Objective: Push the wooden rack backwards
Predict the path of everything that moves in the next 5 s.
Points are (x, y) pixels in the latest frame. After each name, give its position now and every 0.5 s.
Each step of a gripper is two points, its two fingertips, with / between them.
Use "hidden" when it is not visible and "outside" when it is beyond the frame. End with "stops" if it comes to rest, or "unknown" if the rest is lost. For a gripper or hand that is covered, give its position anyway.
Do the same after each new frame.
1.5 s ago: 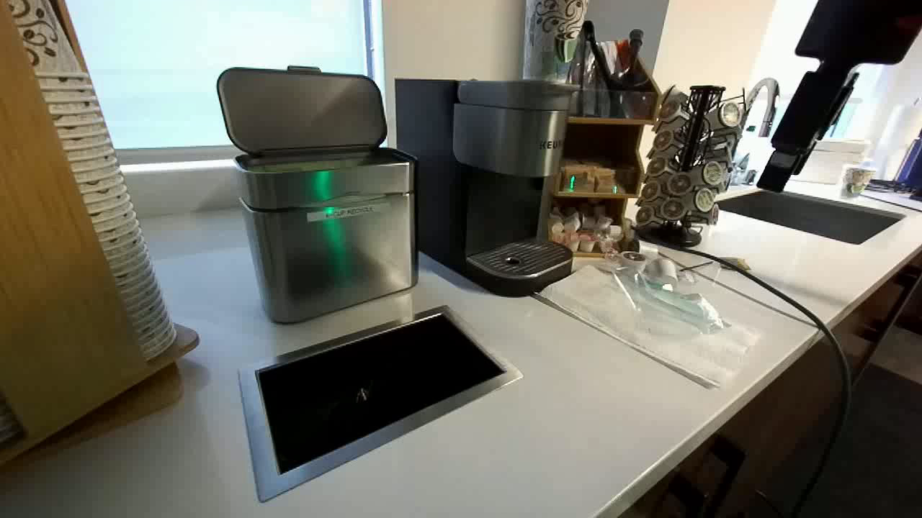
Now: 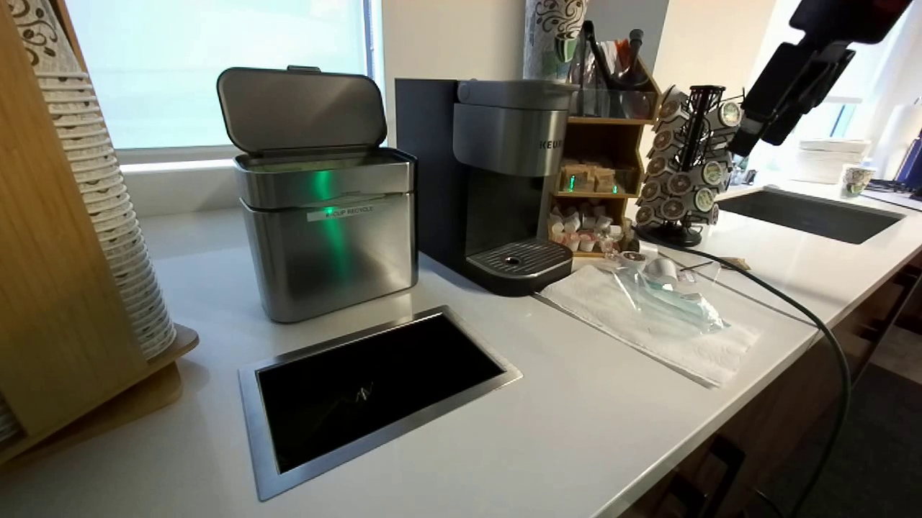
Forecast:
gripper: (769, 145)/(739, 156) (777, 102)/(733, 106) (767, 65)/(721, 66) (765, 43)/(718, 45) (783, 38)/(735, 44) (776, 50)/(726, 52) (738, 79)/(692, 75) (718, 88)/(674, 82) (712, 93)/(668, 87) (705, 94)/(662, 87) (697, 97)/(655, 90)

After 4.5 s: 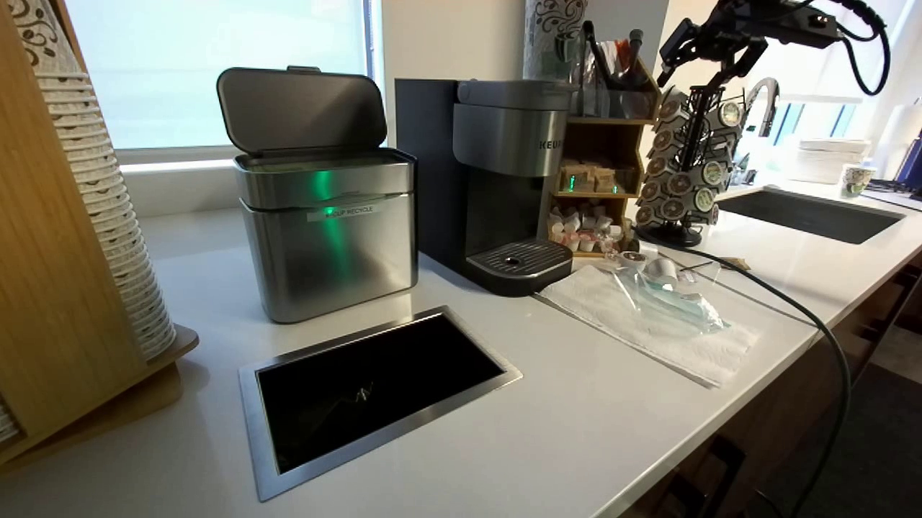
black ladle: (624, 68) (625, 68) (629, 69) (634, 70) (628, 69) (623, 68) (625, 66) (630, 59) (634, 46) (635, 39) hidden
gripper: (705, 94)/(661, 86) (696, 98)/(654, 91) (672, 99)/(654, 96) (664, 98)/(659, 97) (663, 95)/(658, 94) (650, 89)/(645, 89) (642, 85)/(637, 85) (641, 85)/(636, 86) (633, 84)/(629, 85) (630, 84)/(625, 85) (644, 73)/(622, 79)

